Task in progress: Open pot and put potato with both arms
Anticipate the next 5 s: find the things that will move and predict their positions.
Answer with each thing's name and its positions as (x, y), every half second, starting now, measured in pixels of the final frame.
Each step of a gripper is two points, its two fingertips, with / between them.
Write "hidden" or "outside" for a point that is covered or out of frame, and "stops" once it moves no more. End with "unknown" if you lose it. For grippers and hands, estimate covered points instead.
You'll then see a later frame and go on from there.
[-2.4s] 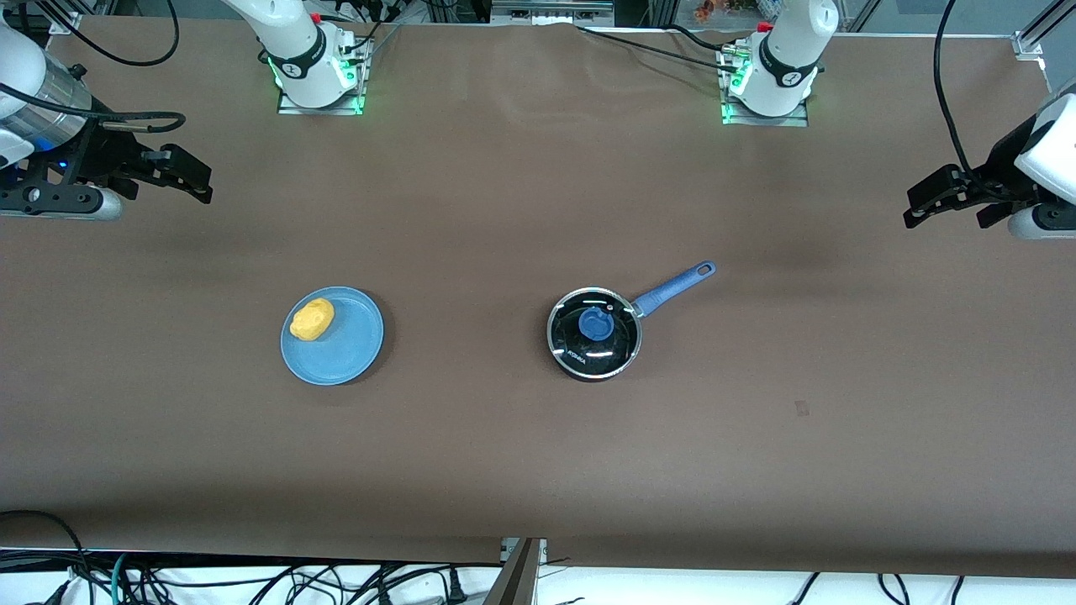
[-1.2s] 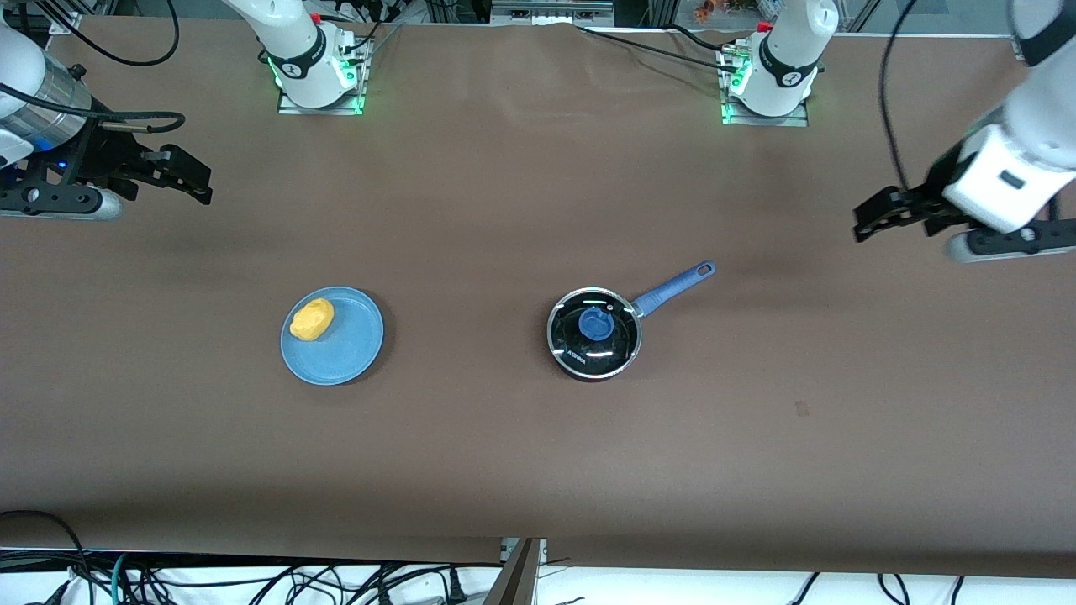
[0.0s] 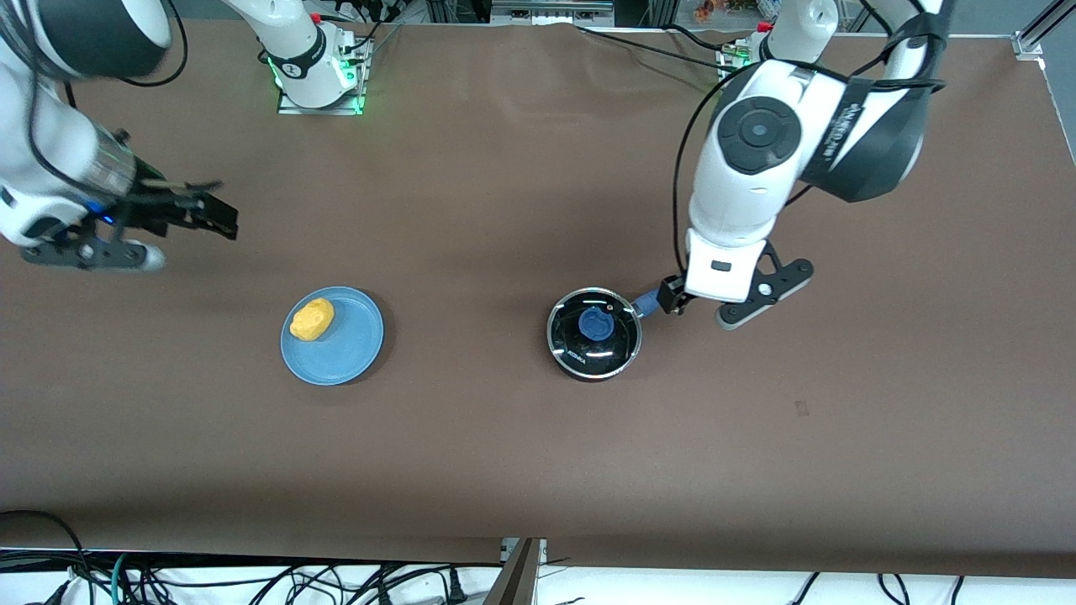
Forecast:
yellow potato: (311, 319) (311, 319) (311, 319) (311, 319) (312, 319) (312, 319) (304, 305) (289, 282) (274, 259) (268, 250) (267, 250)
left gripper: (235, 237)/(235, 223) (268, 268)/(266, 255) (301, 299)/(297, 286) (328, 325)/(323, 313) (329, 328)/(323, 316) (329, 331)/(323, 318) (322, 320)/(315, 306) (309, 299)/(303, 285) (296, 278)/(290, 263) (289, 271)/(285, 256) (288, 272)/(284, 257)
right gripper: (662, 304)/(674, 314) (636, 312)/(649, 321) (609, 320)/(624, 327) (586, 326)/(604, 332) (584, 327)/(605, 326) (582, 327)/(606, 320) (582, 330)/(609, 317) (582, 334)/(611, 316) stops

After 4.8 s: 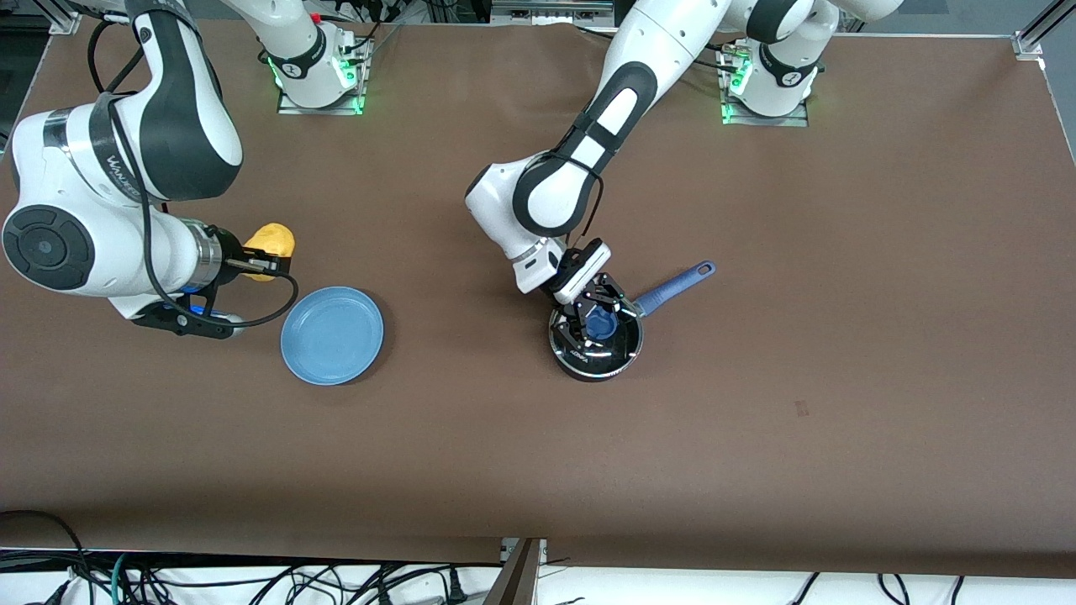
yellow potato: (267, 250) (267, 250) (267, 250) (267, 250) (267, 250) (267, 250) (268, 251) (341, 266) (442, 288) (510, 305) (577, 321)
glass lid with blue knob: (595, 333) (595, 333) (595, 333) (595, 333) (599, 334) (608, 336) (624, 333) (711, 344) (810, 355) (834, 358) (857, 361)
left gripper: (288, 272)/(284, 257) (288, 272)/(284, 257) (288, 272)/(284, 257) (288, 272)/(284, 257) (288, 272)/(284, 257) (288, 272)/(284, 257) (290, 272)/(285, 257) (358, 287)/(358, 272) (456, 310)/(459, 295) (519, 320)/(526, 303) (583, 330)/(594, 311)
right gripper: (583, 338)/(617, 313) (583, 338)/(617, 313) (583, 337)/(616, 313) (583, 336)/(616, 314) (590, 338)/(618, 316) (601, 340)/(625, 319) (618, 337)/(643, 315) (703, 360)/(727, 339) (802, 382)/(824, 361) (827, 382)/(851, 361) (852, 382)/(878, 360)

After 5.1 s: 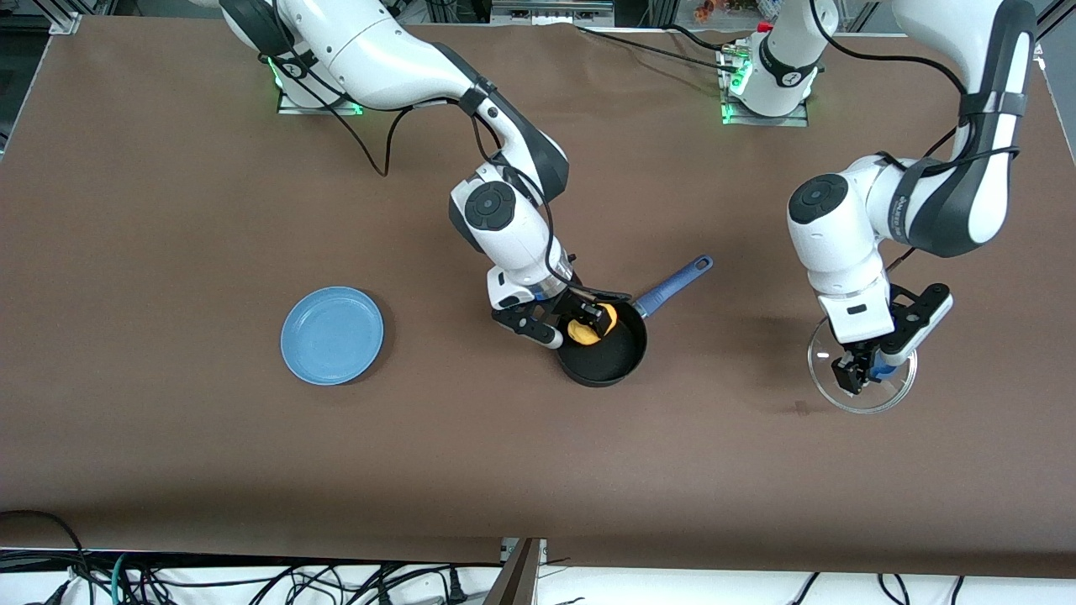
yellow potato: (592, 324) (603, 348) stops
glass lid with blue knob: (863, 361) (851, 352) (842, 339) (836, 331) (829, 327) (823, 326) stops
left gripper: (597, 333)/(609, 313) (571, 339)/(585, 318) (487, 326)/(496, 308) (366, 274)/(370, 259) (238, 210)/(239, 196) (210, 192)/(210, 179) (198, 203)/(198, 189) (188, 214)/(188, 201) (190, 217)/(190, 203) stops
right gripper: (857, 382)/(884, 360) (846, 364)/(874, 345) (836, 347)/(865, 330) (829, 338)/(858, 322) (822, 331)/(851, 317) (817, 329)/(846, 313) (813, 329)/(844, 313) (810, 332)/(847, 315) (809, 339)/(850, 320) (811, 349)/(851, 329) (823, 363)/(839, 349)

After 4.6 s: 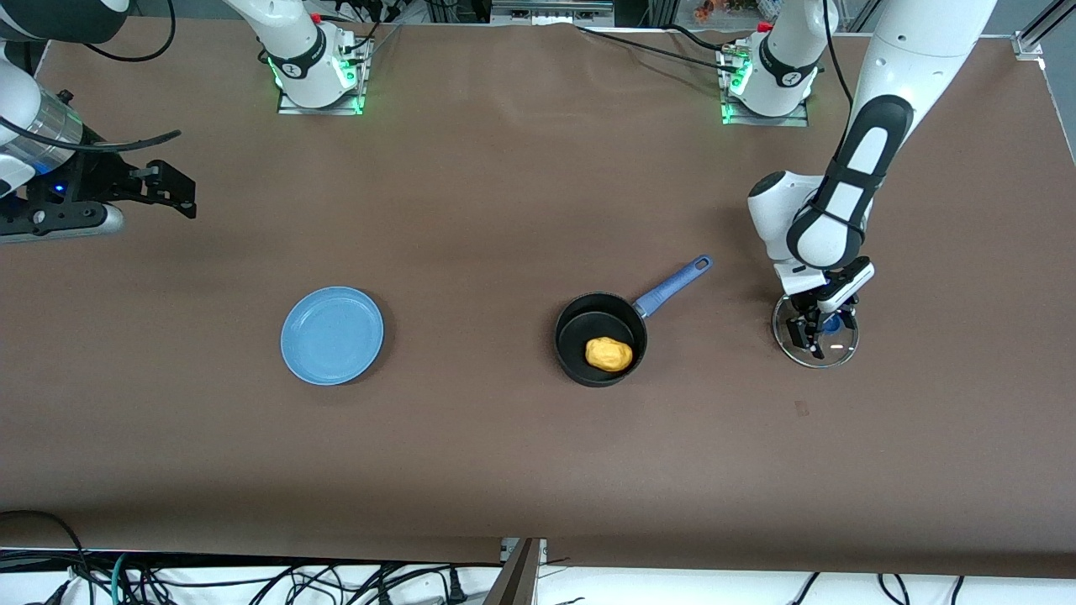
left gripper: (195, 217)/(195, 203) (198, 217)/(198, 203) (198, 217)/(198, 203) (198, 217)/(198, 203) (198, 217)/(198, 203) (198, 217)/(198, 203) (198, 217)/(198, 203) (198, 217)/(198, 203) (198, 217)/(198, 203) (199, 216)/(200, 203) (217, 210)/(219, 197)
right gripper: (812, 351)/(851, 331) (826, 366)/(836, 355) (838, 370)/(850, 368) (851, 369)/(864, 374) (876, 355)/(891, 365) (914, 329)/(927, 344) (949, 304)/(959, 317) (982, 278)/(989, 290) (987, 253)/(992, 264) stops

